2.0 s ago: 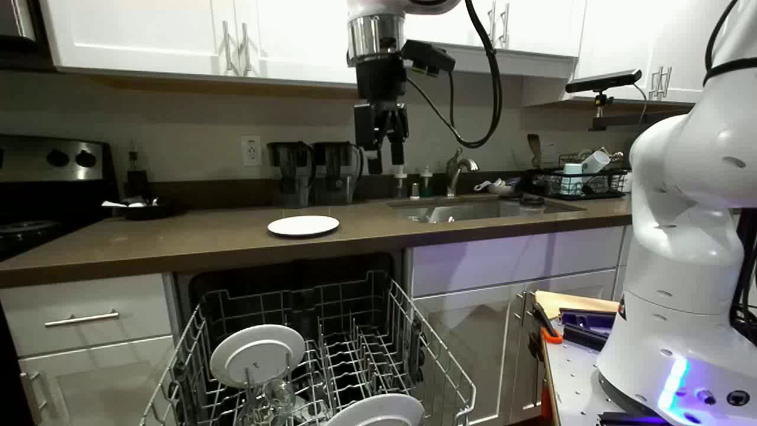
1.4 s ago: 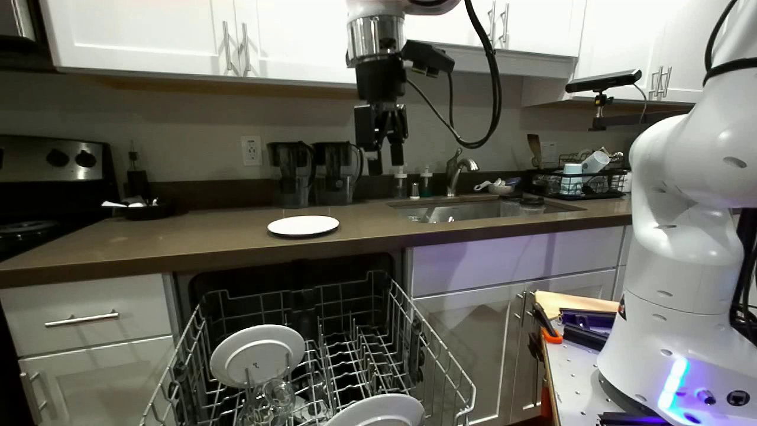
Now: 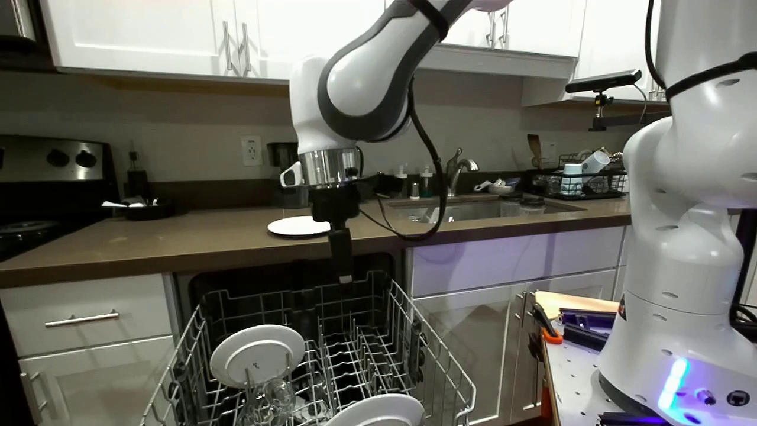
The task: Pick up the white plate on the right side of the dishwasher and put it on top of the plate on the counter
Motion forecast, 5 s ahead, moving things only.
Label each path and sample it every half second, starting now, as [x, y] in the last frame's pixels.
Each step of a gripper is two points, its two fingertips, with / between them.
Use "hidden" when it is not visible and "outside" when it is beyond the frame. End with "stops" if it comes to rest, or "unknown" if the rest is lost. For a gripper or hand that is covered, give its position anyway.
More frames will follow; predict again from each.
white plate: [375, 419] [375, 419] [375, 419] [375, 419] [375, 419] [375, 419] [375, 419] [373, 416] [371, 409] [367, 384] [358, 343]
gripper: [346, 277]/[348, 296] [344, 326]/[349, 354] [355, 354]/[359, 386] [370, 371]/[374, 403] [369, 369]/[372, 400] [357, 376]/[359, 408] [350, 400]/outside [363, 421]/outside [365, 408]/[365, 413] [364, 371]/[365, 375] [354, 322]/[354, 325]

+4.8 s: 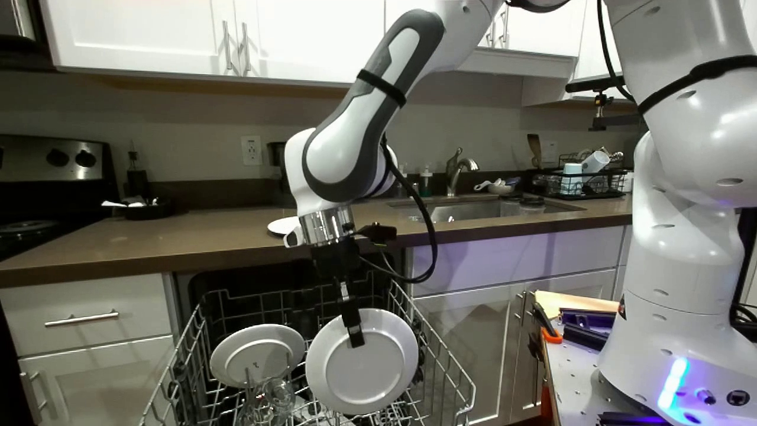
white plate: [362, 361] [352, 316] [343, 282] [342, 258] [340, 233] [337, 212] [328, 203] [325, 203] [322, 208] [316, 210] [310, 213]
gripper: [358, 342]/[359, 345] [350, 301]/[350, 304] [341, 272]/[342, 276] [340, 247]/[341, 252] [342, 224]/[343, 228] [334, 207]/[335, 211] [325, 200]/[325, 205] [322, 200]/[323, 204] [316, 207]/[316, 211] [309, 207]/[309, 212] [303, 211]/[303, 215]

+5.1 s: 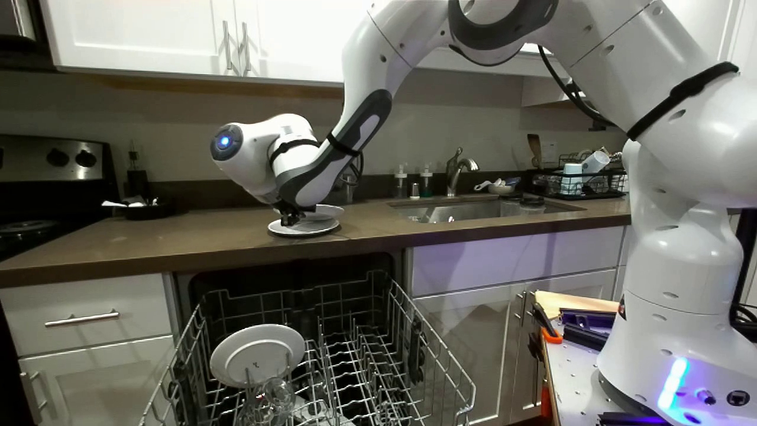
gripper: [302, 211]/[302, 215] [299, 208]/[298, 217] [297, 207]/[295, 227] [294, 205]/[291, 230] [293, 204]/[289, 232] [295, 204]/[290, 233] [296, 205]/[290, 233] [293, 205]/[286, 232] [290, 207]/[282, 233] [286, 214]/[276, 238] [296, 221]/[286, 244]

